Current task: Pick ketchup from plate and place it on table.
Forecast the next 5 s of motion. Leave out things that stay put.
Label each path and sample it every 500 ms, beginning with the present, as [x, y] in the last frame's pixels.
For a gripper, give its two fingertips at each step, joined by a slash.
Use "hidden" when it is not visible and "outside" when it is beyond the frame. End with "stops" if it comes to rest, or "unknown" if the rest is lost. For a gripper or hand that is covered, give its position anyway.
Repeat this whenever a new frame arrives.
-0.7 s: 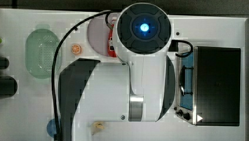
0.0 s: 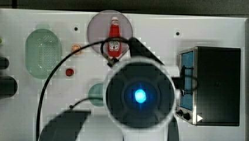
red ketchup bottle: [114, 39] [114, 39] [114, 39] [114, 39] hidden hidden [113, 31] hidden hidden hidden [135, 72]
gripper: [141, 88]/[120, 67] [135, 69]/[119, 53] [126, 63]/[111, 52] [124, 52]/[107, 47] [125, 46]/[109, 45] [126, 40]/[110, 40] [122, 39]/[112, 39] [122, 40]/[111, 40] [126, 32]/[112, 31] [141, 50]/[124, 47] [141, 86]/[128, 83]

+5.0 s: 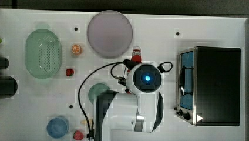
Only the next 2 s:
red ketchup bottle: [135, 72] [134, 77] [133, 80] stops
gripper: [142, 87]/[128, 83] [139, 90]/[127, 87] [140, 90]/[124, 86] [145, 84]/[128, 73] [149, 91]/[129, 71]

